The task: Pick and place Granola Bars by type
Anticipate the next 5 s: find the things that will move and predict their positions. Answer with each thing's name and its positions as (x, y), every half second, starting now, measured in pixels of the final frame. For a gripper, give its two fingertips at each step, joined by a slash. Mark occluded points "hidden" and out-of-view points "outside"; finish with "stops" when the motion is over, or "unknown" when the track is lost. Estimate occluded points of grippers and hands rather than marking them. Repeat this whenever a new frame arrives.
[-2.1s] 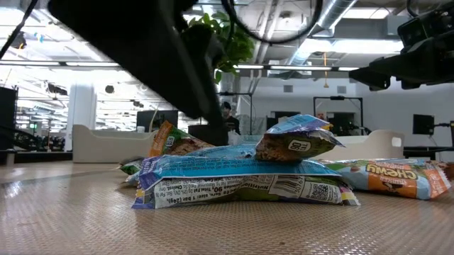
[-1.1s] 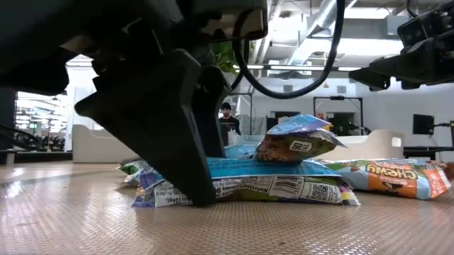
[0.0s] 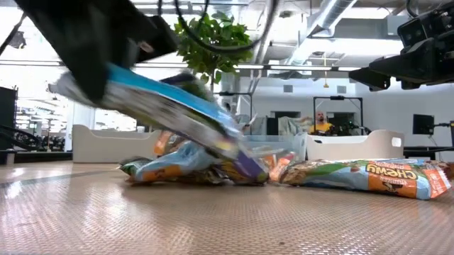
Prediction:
purple and blue granola bar: (148, 110) (102, 77) (133, 80) (128, 97) (111, 115) hidden hidden hidden hidden hidden hidden
purple and green granola bar: (211, 129) (195, 162) (177, 176) (177, 176) (177, 176) (177, 176) (177, 176) (177, 176) (177, 176) (175, 174) (173, 171)
orange and blue granola bar: (211, 157) (222, 161) (226, 162) stops
robot's left gripper: (115, 105)/(106, 101) (87, 72)/(83, 71) (128, 79)/(128, 80) (106, 93)/(107, 95) (102, 114)/(104, 116) (105, 111)/(110, 120) (137, 93)/(137, 93) (131, 84)/(103, 73) (158, 136)/(119, 140) (175, 170)/(137, 185) (165, 177)/(151, 183)

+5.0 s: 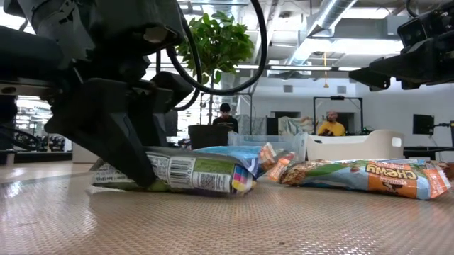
purple and green granola bar: (173, 171) (167, 123) (162, 81) (126, 98) hidden hidden hidden hidden hidden hidden hidden
orange and blue granola bar: (226, 162) (226, 162) (226, 162) (226, 162) (226, 162) (226, 162) (226, 162) (226, 162) (226, 162) (231, 159) (237, 155)
robot's left gripper: (165, 177)/(151, 183) (169, 81)/(164, 80) (159, 87)/(159, 87) (120, 98)/(121, 99) (106, 109)/(108, 112) (121, 111)/(126, 116) (151, 93)/(145, 90) (174, 92)/(161, 91) (214, 129)/(201, 135) (224, 158)/(210, 167) (218, 167)/(215, 170)

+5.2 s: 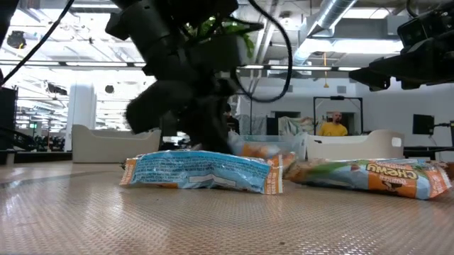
orange and blue granola bar: (240, 153) (271, 72) (278, 74) (310, 80) hidden hidden hidden hidden hidden hidden hidden
robot's left gripper: (231, 159)/(231, 159) (270, 64)/(272, 64) (279, 72)/(280, 72) (314, 82)/(314, 82) (318, 84)/(321, 88) (314, 80)/(322, 90) (323, 92)/(330, 100) (322, 108)/(332, 112) (272, 105)/(281, 108) (186, 105)/(179, 107) (146, 97)/(135, 97)

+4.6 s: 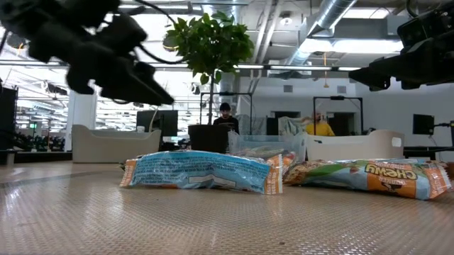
robot's left gripper: (175, 102)/(165, 103) (142, 95)/(131, 95) (135, 78)/(122, 79) (119, 69)/(102, 66) (116, 59)/(99, 54) (120, 62)/(108, 57) stops
robot's right gripper: (367, 71)/(348, 77) (367, 71)/(348, 77) (367, 71)/(348, 77) (367, 71)/(348, 77) (367, 71)/(348, 77) (367, 64)/(348, 77) (358, 36)/(347, 68) (322, 81)/(320, 109) (296, 82)/(289, 101) (248, 78)/(240, 91) (197, 111)/(200, 116)

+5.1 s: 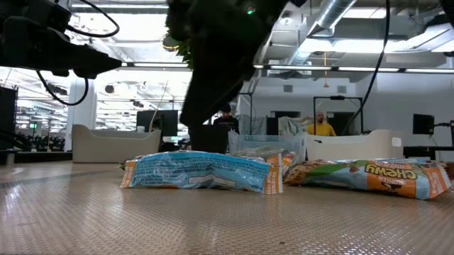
orange and green granola bar: (172, 169) (172, 169) (173, 168) (176, 161) (198, 137) (261, 120) (323, 103) hidden hidden hidden hidden
robot's right gripper: (191, 120)/(196, 123) (182, 145)/(190, 144) (182, 171)/(190, 166) (183, 167)/(186, 166) (207, 130)/(210, 129) (274, 94)/(276, 92) (325, 105)/(327, 103) (345, 116)/(347, 113) (343, 119)/(350, 110) (328, 106)/(331, 104) (365, 119)/(345, 124)

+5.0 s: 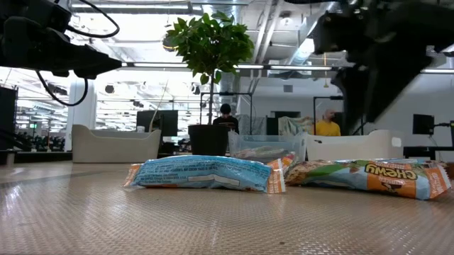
orange and blue granola bar: (394, 170) (393, 170) (385, 169) (355, 155) (344, 127) (336, 105) hidden hidden hidden hidden hidden
robot's right gripper: (365, 119)/(345, 124) (393, 156)/(360, 155) (379, 178)/(359, 174) (340, 153)/(339, 153) (304, 108)/(305, 108) (336, 106)/(337, 105) (353, 123)/(355, 119) (325, 120)/(332, 116) (305, 100)/(306, 107) (325, 137)/(319, 142) (348, 153)/(339, 154)

